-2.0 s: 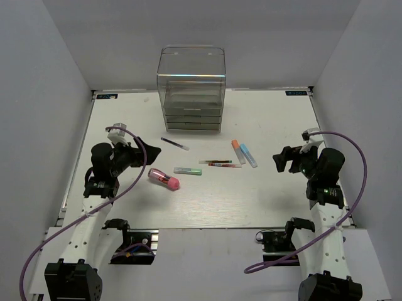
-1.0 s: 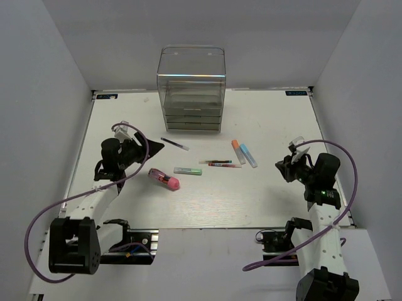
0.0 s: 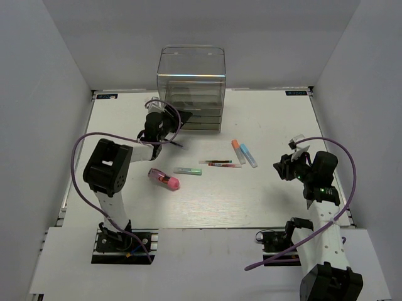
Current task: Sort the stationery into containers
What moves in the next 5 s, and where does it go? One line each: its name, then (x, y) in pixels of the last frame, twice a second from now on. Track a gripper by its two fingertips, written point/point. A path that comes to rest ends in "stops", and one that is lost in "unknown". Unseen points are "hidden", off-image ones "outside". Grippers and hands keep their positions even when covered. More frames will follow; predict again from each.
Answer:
clear hinged organizer lid: (192, 80) (192, 80) (192, 78) (192, 77) (191, 73) (191, 70) (191, 69) (191, 68) (191, 68) (192, 74) (192, 75)
pink-capped tube: (164, 179) (164, 179) (164, 179) (164, 179) (164, 179) (164, 179) (164, 179) (164, 179) (164, 179) (172, 178) (198, 158)
robot's left gripper: (187, 118)/(191, 113) (188, 112)/(192, 108) (188, 108)/(189, 107) (187, 108)/(188, 107) (186, 96)/(186, 96) (186, 96)/(186, 96) (185, 94)/(185, 94) (184, 94)/(185, 94) (184, 94)/(184, 94) (181, 90)/(182, 90) (176, 95)/(180, 92)
robot's right gripper: (274, 164)/(280, 161) (274, 164)/(280, 161) (274, 164)/(280, 161) (271, 164)/(277, 161) (253, 164)/(259, 156) (207, 171)/(211, 154) (180, 184)/(183, 167) (169, 190)/(173, 174) (167, 187)/(172, 177) (177, 187)/(180, 177) (200, 168)/(204, 159)

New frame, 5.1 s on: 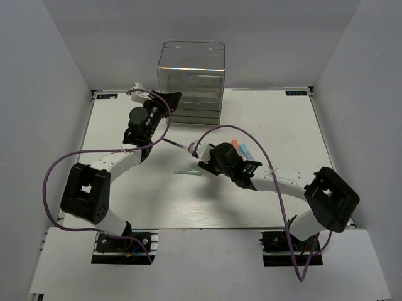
clear hinged organizer lid: (192, 75) (192, 75) (192, 74) (192, 73) (194, 71) (195, 66) (195, 64) (195, 63) (195, 64) (195, 67) (195, 68)
pink-capped tube: (203, 154) (221, 136) (221, 132) (221, 132) (216, 123) (211, 113) (206, 103) (203, 94) stops
robot's left gripper: (175, 95)/(179, 93) (181, 107)/(184, 104) (184, 105)/(187, 101) (185, 102)/(186, 101) (186, 100)/(187, 99) (186, 91)/(187, 90) (187, 90)/(187, 90) (186, 89)/(186, 89) (186, 88)/(186, 88) (184, 85)/(184, 85) (179, 110)/(179, 110)
robot's right gripper: (208, 163)/(213, 153) (224, 146)/(231, 138) (225, 141)/(232, 133) (224, 142)/(231, 134) (222, 135)/(228, 127) (217, 122)/(222, 113) (213, 111)/(216, 103) (210, 99)/(212, 93) (211, 96)/(211, 90) stops

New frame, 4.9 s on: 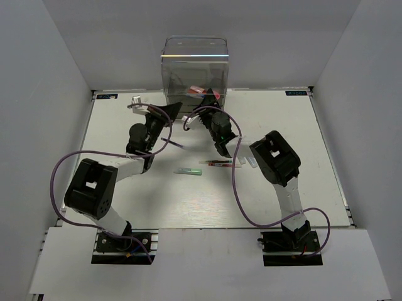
pink-capped tube: (204, 92) (206, 90) (208, 90) (207, 87) (211, 85) stops
robot's left gripper: (181, 102)/(181, 102) (169, 125)/(170, 124) (156, 135)/(158, 134) (156, 144)/(159, 143) (157, 144)/(160, 144) (167, 143)/(171, 141) (184, 120)/(186, 117) (192, 115)/(195, 112) (193, 111)/(196, 108) (191, 107)/(194, 103) (193, 104)/(193, 104)
robot's right gripper: (213, 94)/(210, 89) (215, 92)/(211, 87) (215, 93)/(212, 87) (215, 94)/(208, 83) (214, 114)/(208, 107) (223, 127)/(225, 121) (238, 143)/(239, 142) (243, 149)/(251, 143) (247, 147)/(254, 141) stops

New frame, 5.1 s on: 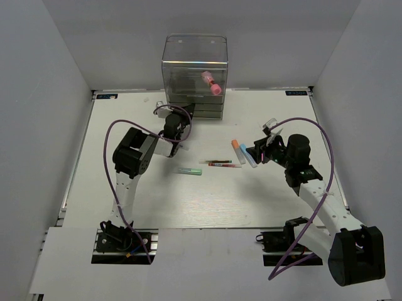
smoky transparent drawer: (195, 91) (194, 109) stops
pink-capped tube: (211, 83) (208, 84) (204, 86) (204, 87) (204, 87) (206, 85) (209, 84) (210, 83) (208, 84) stops
blue highlighter: (249, 156) (249, 156) (249, 156) (249, 156) (248, 156) (245, 146) (219, 112) hidden hidden (204, 107) (204, 107)
robot's left gripper: (193, 105)/(193, 105) (191, 117)/(191, 117) (191, 124)/(195, 119) (179, 128)/(193, 124) (167, 139)/(185, 145) (165, 137)/(183, 144) (162, 137)/(181, 143) (162, 139)/(181, 145) (172, 142)/(183, 147) (187, 167)/(195, 174) (188, 172)/(197, 181)
robot's right gripper: (246, 148)/(254, 142) (246, 149)/(254, 143) (244, 153)/(255, 143) (246, 153)/(255, 147) (246, 159)/(256, 153) (249, 156)/(252, 153) (217, 113)/(219, 109) (203, 112)/(203, 107) (203, 113)/(206, 104) (236, 148)/(241, 142) (243, 154)/(252, 146)

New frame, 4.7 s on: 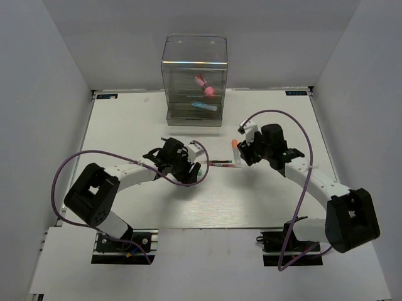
green highlighter: (188, 171) (188, 171) (187, 171) (188, 163) (191, 138) (196, 104) (194, 98) hidden hidden (202, 122) (202, 122)
orange highlighter: (236, 152) (236, 152) (236, 152) (236, 152) (236, 152) (236, 152) (236, 152) (236, 152) (236, 152) (236, 152) (233, 144)
robot's left gripper: (188, 174)/(196, 182) (189, 168)/(197, 177) (193, 161)/(201, 171) (191, 167)/(194, 170) (196, 121)/(201, 123) (191, 95)/(195, 93) (185, 92)/(188, 89) (182, 94)/(186, 90) (179, 102)/(187, 95) (162, 114)/(180, 107) (151, 144)/(171, 146)
robot's right gripper: (241, 156)/(249, 148) (243, 153)/(253, 145) (245, 152)/(254, 145) (246, 152)/(255, 144) (247, 152)/(252, 148) (247, 152)/(252, 147) (247, 151)/(252, 147) (246, 153)/(254, 146) (244, 155)/(251, 148) (232, 152)/(240, 147) (234, 156)/(242, 152)

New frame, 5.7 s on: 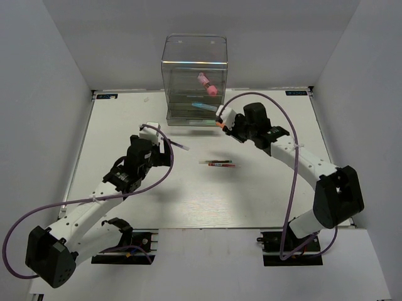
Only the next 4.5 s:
smoky transparent drawer: (195, 112) (195, 112) (195, 112) (195, 112) (195, 112) (196, 107) (195, 98) (195, 95) stops
blue highlighter: (204, 107) hidden hidden (204, 107) (204, 107) (205, 100) (205, 94) (205, 91) stops
green highlighter: (202, 122) hidden hidden (202, 122) (202, 122) (205, 117) (204, 109) (203, 106) stops
orange highlighter: (228, 130) hidden hidden (203, 111) (203, 111) (205, 106) (205, 98) (205, 95) stops
robot's left gripper: (149, 148)/(170, 151) (148, 148)/(169, 150) (150, 148)/(170, 151) (182, 146)/(182, 146) (193, 135)/(194, 134) (199, 122)/(201, 120) (199, 111)/(201, 109) (198, 110)/(200, 107) (194, 118)/(199, 110) (196, 114)/(198, 109)
robot's right gripper: (231, 133)/(233, 128) (209, 106)/(211, 102) (204, 114)/(206, 103) (220, 122)/(220, 122) (250, 145)/(250, 145) (254, 140)/(254, 140) (254, 142)/(254, 142) stops

